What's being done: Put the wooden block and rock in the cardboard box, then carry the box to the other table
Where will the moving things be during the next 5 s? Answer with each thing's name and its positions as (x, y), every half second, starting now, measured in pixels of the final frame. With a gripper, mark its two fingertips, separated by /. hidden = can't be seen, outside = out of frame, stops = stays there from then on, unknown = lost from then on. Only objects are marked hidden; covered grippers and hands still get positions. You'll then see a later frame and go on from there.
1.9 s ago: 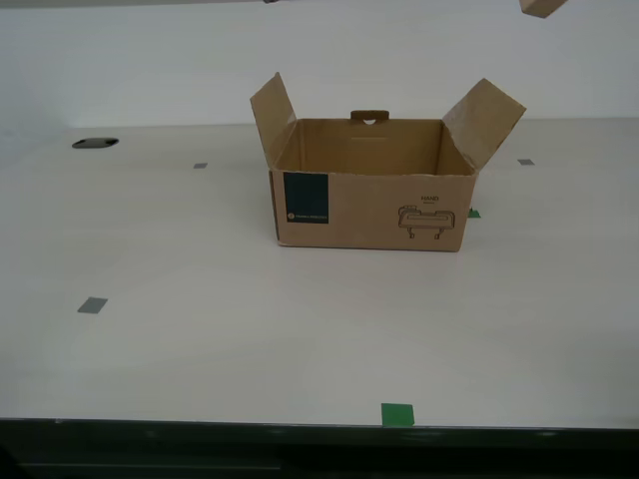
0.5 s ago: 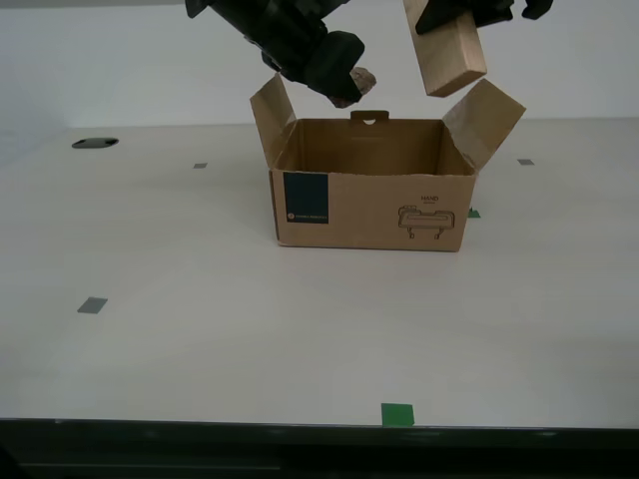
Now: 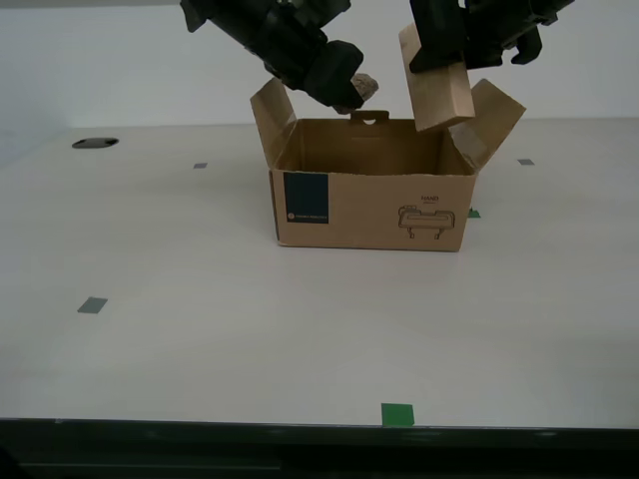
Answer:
wooden block: (436, 76) (435, 73) (434, 71) (434, 80) (430, 111) (425, 157) (429, 176) stops
left gripper: (349, 99)/(362, 107) (350, 96)/(363, 104) (349, 96)/(362, 104) (344, 96)/(360, 104) (339, 96)/(364, 104) (334, 97)/(371, 105) (332, 96)/(373, 103) (333, 69)/(377, 67) outside outside outside
right gripper: (410, 71)/(437, 71) (409, 69)/(436, 69) (408, 67)/(435, 68) (408, 67)/(437, 69) (405, 69)/(442, 72) (401, 72)/(444, 78) (401, 73)/(446, 81) (403, 34)/(451, 47) outside outside outside

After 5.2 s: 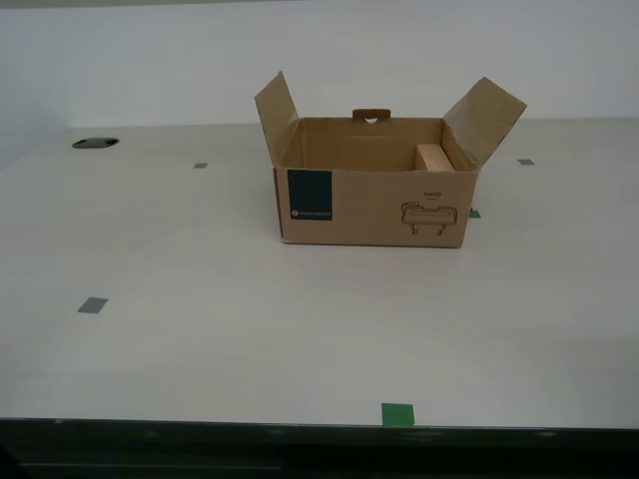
left gripper: outside outside outside (223, 38)/(274, 9) (223, 58)/(274, 31) (226, 72)/(277, 46) (231, 76)/(281, 51) (244, 116)/(293, 94) (255, 133)/(302, 112) (263, 148)/(309, 127) (268, 146)/(313, 122)
right gripper: outside outside outside outside (518, 0)/(579, 15) (509, 14)/(569, 38) (490, 51)/(547, 73) (476, 100)/(530, 119) (462, 121)/(511, 140) (453, 117)/(501, 136) (449, 113)/(497, 133)

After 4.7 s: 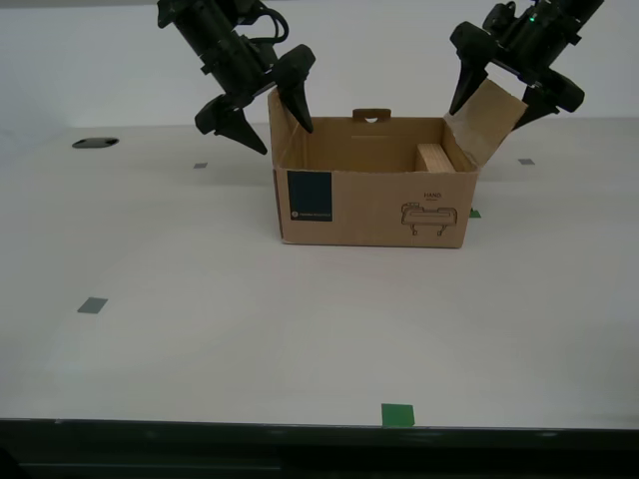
open cardboard box: (378, 174) (378, 174) (378, 174) (378, 174) (378, 174) (379, 174) (379, 175) (379, 173) (389, 127) (397, 82) (407, 59)
wooden block: (433, 176) (433, 176) (433, 176) (433, 176) (433, 176) (434, 176) (434, 176) (436, 174) (449, 126) (460, 81) (472, 60)
left gripper: (266, 154)/(312, 133) (270, 141)/(313, 116) (271, 139)/(313, 114) (271, 139)/(313, 115) (277, 132)/(302, 121) (281, 130)/(296, 124) (285, 130)/(291, 127) (287, 125)/(292, 123) (288, 86)/(293, 84) (285, 36)/(290, 34) outside
right gripper: (450, 115)/(498, 135) (448, 112)/(496, 132) (441, 114)/(488, 133) (441, 118)/(481, 133) (450, 124)/(469, 130) (454, 126)/(465, 130) (457, 127)/(463, 130) (459, 125)/(464, 128) (472, 71)/(477, 74) (488, 18)/(493, 19) outside

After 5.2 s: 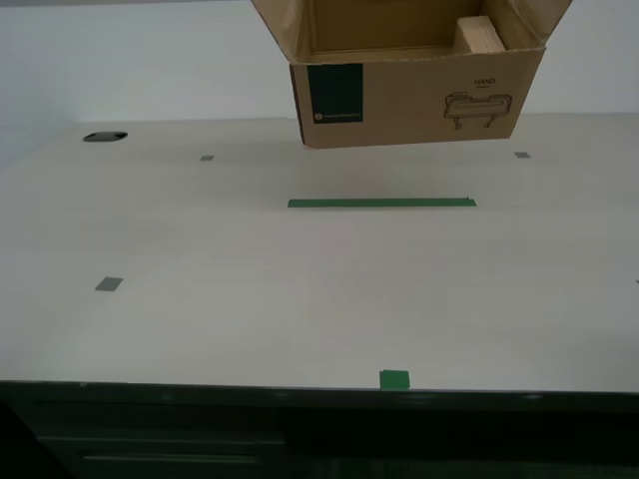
wooden block: (478, 56) (478, 60) (478, 64) (478, 69) (477, 68) (482, 69) (483, 69) (482, 70) (481, 72) stops

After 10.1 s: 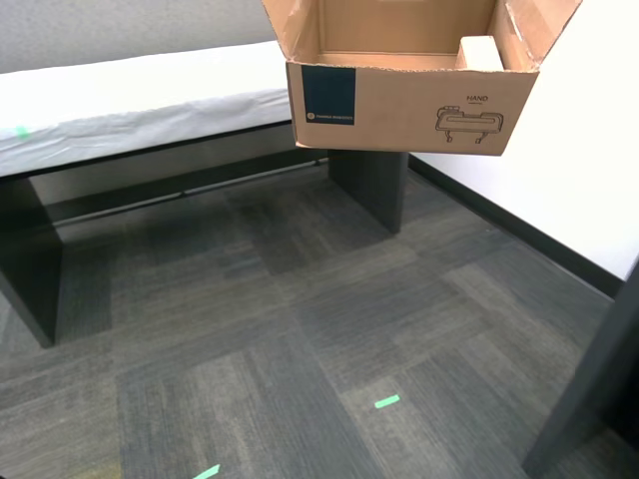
open cardboard box: (410, 57) (409, 58) (407, 59) (406, 59) (405, 58) (405, 57) (410, 66) (419, 84) (420, 86) (417, 80) (416, 76)
wooden block: (477, 72) (476, 73) (475, 74) (475, 74) (475, 72) (475, 71) (480, 74) (490, 82) (489, 84) (486, 80) (485, 76)
small brown rock: hidden hidden hidden hidden hidden hidden hidden (453, 103) (450, 100) (447, 96) (445, 92)
left gripper: outside outside outside outside outside outside outside (307, 47)/(312, 45) (306, 41)/(311, 39) (306, 34)/(311, 32) (307, 30)/(312, 28)

